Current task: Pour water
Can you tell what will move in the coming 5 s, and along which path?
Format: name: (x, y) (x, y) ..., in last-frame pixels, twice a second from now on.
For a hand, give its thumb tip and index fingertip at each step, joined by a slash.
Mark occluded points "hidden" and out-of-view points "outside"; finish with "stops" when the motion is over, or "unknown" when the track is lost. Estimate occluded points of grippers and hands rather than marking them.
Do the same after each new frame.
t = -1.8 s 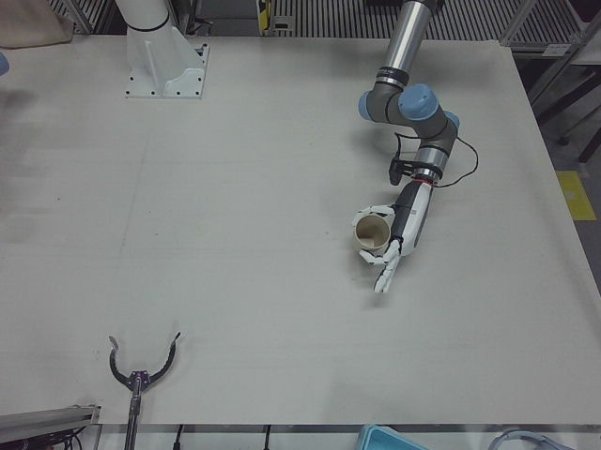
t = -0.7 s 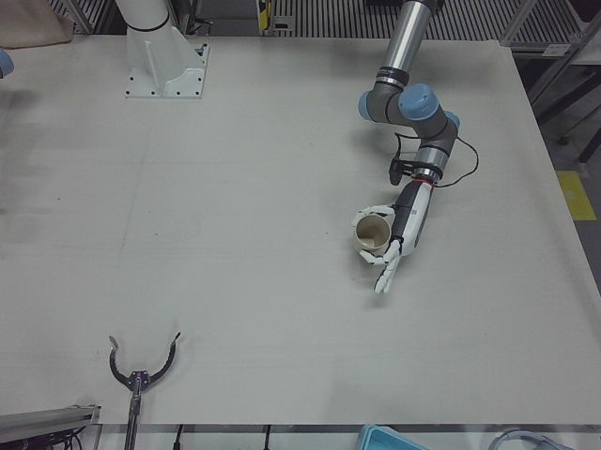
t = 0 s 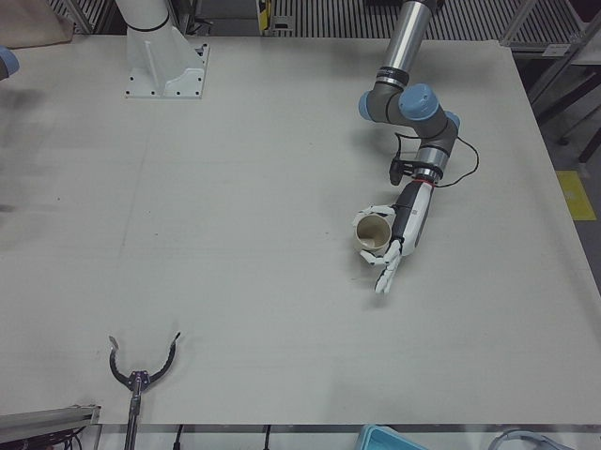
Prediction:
beige cup: (373, 233) (350, 234) (328, 234) (247, 228) (126, 214) (96, 199) (69, 185) (67, 184) (65, 183) (88, 197) (118, 214)
white five-fingered robot hand: (353, 224)/(361, 251) (331, 223)/(337, 252) (309, 221)/(313, 253) (235, 212)/(232, 247) (124, 196)/(109, 234) (98, 182)/(79, 218) (74, 169)/(51, 203) (72, 167)/(50, 202) (71, 166)/(48, 200) (90, 178)/(71, 216) (116, 193)/(101, 236)

